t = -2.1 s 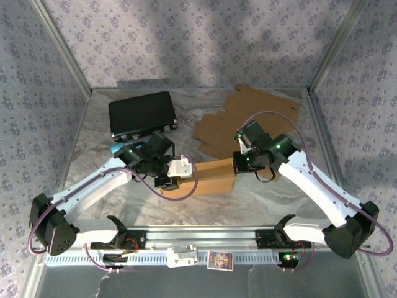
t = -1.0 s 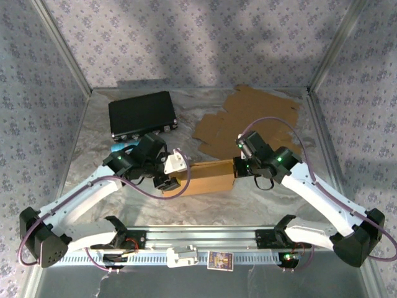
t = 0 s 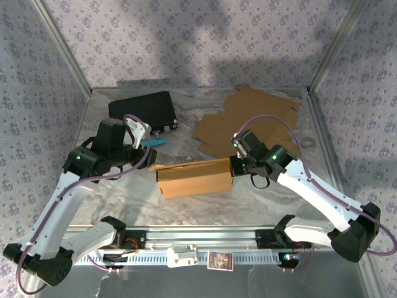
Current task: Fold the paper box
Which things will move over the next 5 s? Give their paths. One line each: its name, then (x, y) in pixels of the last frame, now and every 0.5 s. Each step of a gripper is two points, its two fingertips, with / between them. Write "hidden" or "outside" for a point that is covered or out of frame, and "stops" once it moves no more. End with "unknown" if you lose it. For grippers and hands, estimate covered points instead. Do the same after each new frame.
robot's left gripper: (143, 149)/(155, 154) (145, 163)/(153, 167) (148, 165)/(154, 168) (152, 168)/(153, 168) (154, 167)/(154, 167) (156, 166)/(156, 166) (156, 169)/(156, 169) (157, 177)/(157, 177) stops
robot's right gripper: (234, 165)/(235, 165) (234, 165)/(235, 165) (234, 165)/(235, 165) (234, 165)/(234, 165) (234, 164)/(234, 164) (233, 164)/(233, 164) (233, 164)/(233, 164) (234, 167)/(234, 167) (230, 171)/(237, 170) (239, 153)/(250, 160) (234, 158)/(242, 171)

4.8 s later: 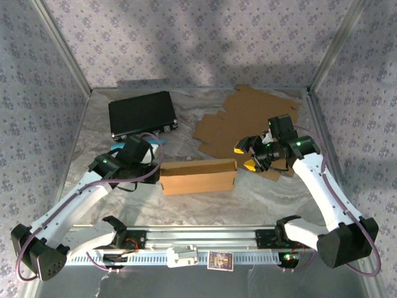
folded cardboard box: (198, 177) (198, 177) (198, 177) (198, 177) (198, 178) (198, 178) (198, 178) (193, 177) (171, 176) (153, 176) (147, 177)
robot's left gripper: (158, 175)/(158, 175) (158, 175)/(158, 175) (149, 175)/(161, 175) (152, 170)/(161, 167) (159, 173)/(162, 171) (159, 172)/(161, 171) (159, 172)/(161, 172) (151, 176)/(158, 173) (114, 157)/(124, 152) (117, 152)/(127, 148) (142, 151)/(151, 148)
robot's right gripper: (236, 151)/(245, 163) (234, 163)/(241, 174) (234, 168)/(240, 176) (234, 168)/(240, 176) (234, 168)/(239, 175) (240, 156)/(247, 177) (232, 156)/(235, 176) (224, 163)/(229, 177) (201, 159)/(207, 170) (178, 168)/(188, 185) (175, 147)/(189, 151)

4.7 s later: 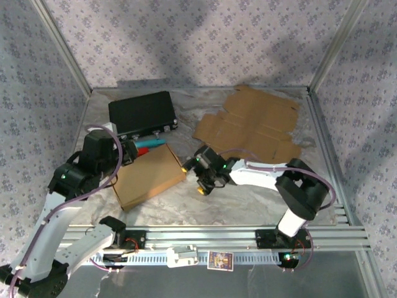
folded cardboard box: (148, 177) (146, 177) (141, 178) (129, 181) stops
flat cardboard box blank: (251, 131) (251, 131) (251, 131) (251, 131) (251, 131) (252, 131) (254, 130) (255, 128) (256, 126) (257, 123) (258, 121)
robot's left gripper: (123, 150)/(133, 147) (147, 154)/(155, 151) (144, 157)/(152, 154) (157, 157)/(164, 154) (194, 147)/(200, 141) (200, 140)/(203, 134) (203, 136)/(203, 136) (206, 128)/(206, 128) (208, 123)/(208, 123) stops
robot's right gripper: (185, 170)/(198, 187) (177, 163)/(190, 162) (167, 174)/(176, 173) (173, 158)/(185, 160) (250, 131)/(258, 140) (260, 128)/(266, 139) (260, 132)/(266, 143) (255, 151)/(259, 165) (254, 148)/(254, 163) (251, 141)/(250, 151) (251, 139)/(251, 141)

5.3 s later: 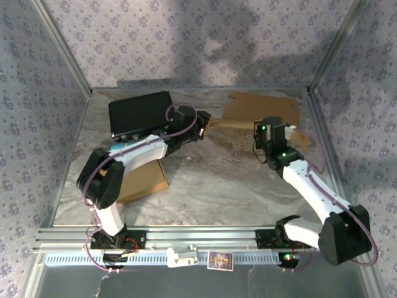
flat cardboard box blank: (258, 119) (272, 101) (253, 116) (241, 126) (239, 130) (239, 133) (243, 132) (249, 129) (247, 129) (247, 129) (249, 135)
robot's left gripper: (206, 127)/(209, 117) (163, 103)/(170, 93) (153, 99)/(161, 90) (182, 97)/(190, 88) (204, 97)/(211, 88) (208, 101)/(214, 93) (176, 109)/(182, 101) (192, 115)/(194, 109) (207, 108)/(209, 103) (211, 117)/(213, 112) (212, 123)/(216, 118)
robot's right gripper: (258, 124)/(258, 124) (276, 86)/(276, 87) (263, 75)/(263, 75) (244, 93)/(244, 93) (246, 96)/(246, 97) (244, 97)/(244, 97) (257, 100)/(257, 101) (274, 96)/(274, 97) (275, 99)/(275, 99) (275, 98)/(275, 98) (268, 103)/(267, 103)

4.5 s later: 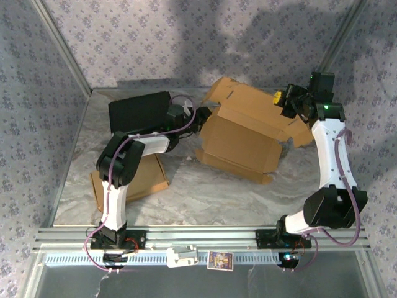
flat cardboard box blank: (247, 129) (249, 135) (250, 142) (251, 148) (252, 148) (253, 149) (256, 151) (256, 151) (251, 147) stops
robot's left gripper: (211, 117)/(213, 112) (212, 124)/(216, 118) (193, 143)/(200, 139) (182, 138)/(188, 135) (191, 139)/(198, 140) (196, 139)/(204, 142) (202, 144)/(209, 148) (202, 143)/(209, 147) (201, 139)/(208, 143) (206, 141)/(213, 145) (208, 139)/(216, 144)
robot's right gripper: (275, 98)/(275, 98) (267, 103)/(267, 104) (262, 107)/(262, 108) (247, 115)/(247, 115) (244, 114)/(244, 115) (243, 112)/(243, 112) (242, 114)/(242, 114) (241, 111)/(241, 111) stops

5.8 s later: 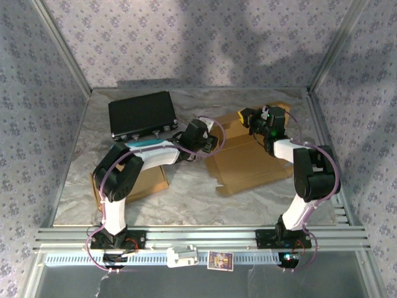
flat cardboard box blank: (251, 149) (250, 148) (250, 148) (238, 149) (229, 149) (230, 148) (232, 147) (232, 146) (234, 141) stops
robot's left gripper: (207, 136)/(214, 139) (208, 134)/(214, 136) (209, 133)/(209, 133) (194, 126)/(195, 127) (190, 128)/(191, 128) (191, 125)/(192, 125) (192, 125)/(192, 125) (192, 123)/(193, 123) (194, 118)/(194, 118) stops
robot's right gripper: (239, 112)/(239, 112) (240, 111)/(240, 112) (242, 111)/(242, 112) (270, 87)/(274, 101) (264, 95)/(270, 105) (259, 100)/(265, 109) (258, 99)/(259, 101) (268, 107)/(275, 116) (265, 131)/(273, 139) (265, 121)/(271, 126) (266, 127)/(275, 134)

